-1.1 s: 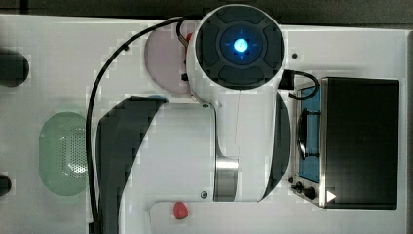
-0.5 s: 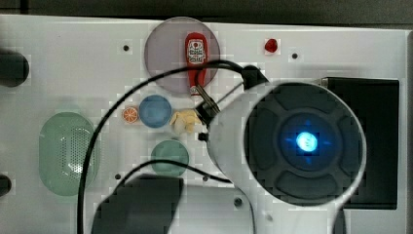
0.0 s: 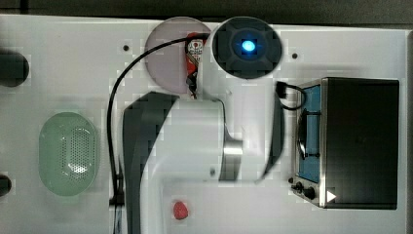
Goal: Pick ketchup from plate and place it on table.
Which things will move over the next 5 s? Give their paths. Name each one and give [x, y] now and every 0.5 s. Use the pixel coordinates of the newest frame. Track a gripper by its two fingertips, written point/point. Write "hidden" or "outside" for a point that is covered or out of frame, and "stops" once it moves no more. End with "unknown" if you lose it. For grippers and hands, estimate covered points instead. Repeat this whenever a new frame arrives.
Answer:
red ketchup bottle: [196, 62] hidden hidden [196, 62] hidden hidden hidden [195, 69] hidden hidden [217, 129]
gripper: [228, 123]/[201, 93] [211, 108]/[184, 89] [208, 86]/[179, 79] [212, 82]/[185, 76] [210, 68]/[184, 65] [208, 64]/[188, 63] [207, 58]/[189, 56] [204, 64]/[185, 62] [212, 61]/[187, 57] [238, 85]/[211, 78] [236, 132]/[216, 126]

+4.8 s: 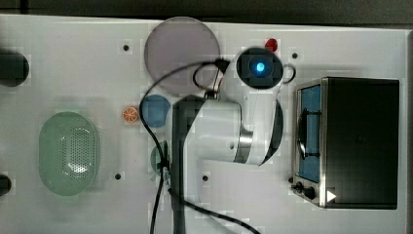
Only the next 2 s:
red ketchup bottle: [219, 116] [214, 147] [214, 152] stops
gripper: [240, 115]/[218, 109] [232, 144]/[212, 138] [234, 146]/[209, 139] [239, 123]/[209, 106] [246, 125]/[211, 88]

